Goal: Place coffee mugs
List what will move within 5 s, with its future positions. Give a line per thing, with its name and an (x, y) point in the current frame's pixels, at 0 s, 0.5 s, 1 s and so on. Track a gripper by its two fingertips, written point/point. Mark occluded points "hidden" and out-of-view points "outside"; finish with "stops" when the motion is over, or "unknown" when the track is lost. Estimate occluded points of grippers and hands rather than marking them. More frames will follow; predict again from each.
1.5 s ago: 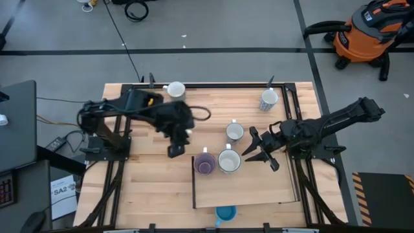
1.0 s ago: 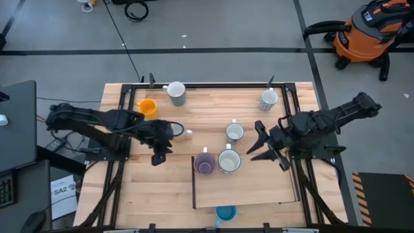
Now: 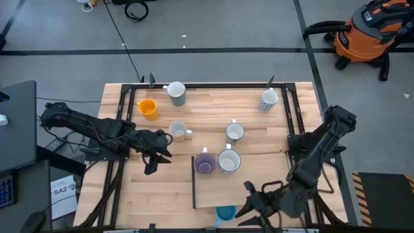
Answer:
robot's right gripper: (239, 227)/(236, 219) (235, 229)/(233, 222) (239, 225)/(237, 220) (235, 226)/(233, 220) outside/(227, 232) outside/(228, 230) (231, 232)/(230, 226) (232, 226)/(231, 221) stops

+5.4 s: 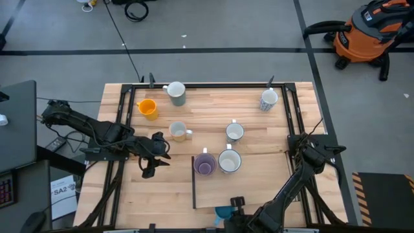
blue mug: (224, 213) (224, 213) (228, 214) (228, 214) (229, 214) (228, 214) (228, 214) (231, 219) (234, 224) (248, 224) (264, 223)
robot's right gripper: (231, 226)/(230, 221) (229, 223)/(228, 219) (233, 228)/(233, 223) (234, 229)/(234, 224) (233, 227)/(232, 223) (231, 226)/(231, 221) (232, 225)/(231, 224) outside outside outside outside

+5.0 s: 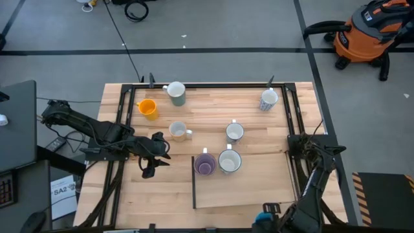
blue mug: (264, 223) (270, 217) (270, 211) (273, 203) (281, 192) (286, 187) stops
robot's right gripper: outside (280, 232)/(279, 231) (275, 227)/(275, 226) (279, 223)/(278, 222) (288, 201)/(288, 200) (291, 202)/(291, 201) stops

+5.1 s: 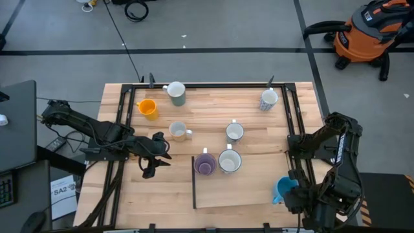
robot's left gripper: (172, 159)/(170, 165) (172, 159)/(170, 165) (172, 159)/(170, 165) (172, 159)/(170, 165) (172, 159)/(170, 165) (172, 159)/(170, 165) (172, 159)/(170, 165) (174, 157)/(173, 164) (177, 146)/(177, 152) (179, 131)/(180, 137) (178, 116)/(179, 121)
robot's right gripper: (291, 203)/(290, 201) (291, 204)/(290, 200) (292, 205)/(290, 199) (292, 205)/(290, 199) (292, 205)/(290, 198) (292, 204)/(291, 198) (292, 199)/(289, 192) (262, 181)/(259, 175) (239, 180)/(237, 172) (230, 167)/(229, 159) (224, 125)/(225, 118)

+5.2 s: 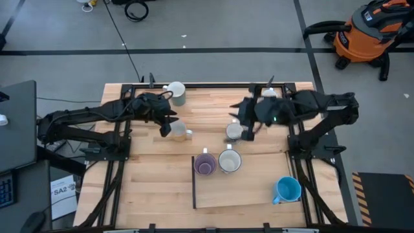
robot's left gripper: (177, 114)/(179, 119) (177, 113)/(179, 117) (177, 113)/(179, 117) (176, 99)/(178, 104) (174, 88)/(177, 92) (178, 94)/(179, 99) (176, 93)/(177, 98) (177, 96)/(177, 97) (179, 96)/(180, 97) (183, 99)/(184, 99) (184, 97)/(185, 98)
robot's right gripper: (229, 113)/(231, 107) (242, 109)/(243, 104) (246, 110)/(247, 105) (241, 109)/(242, 105) (236, 108)/(238, 103) stops

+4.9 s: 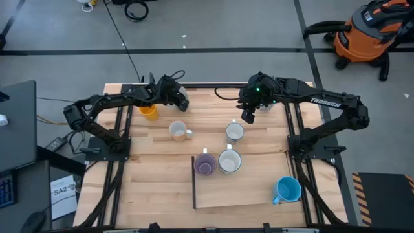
robot's left gripper: (184, 97)/(186, 98) (184, 97)/(186, 98) (184, 96)/(186, 98) (184, 96)/(186, 98) (186, 91)/(189, 92) (183, 75)/(185, 78) (168, 73)/(172, 76) (169, 80)/(172, 83) (172, 85)/(175, 88) stops

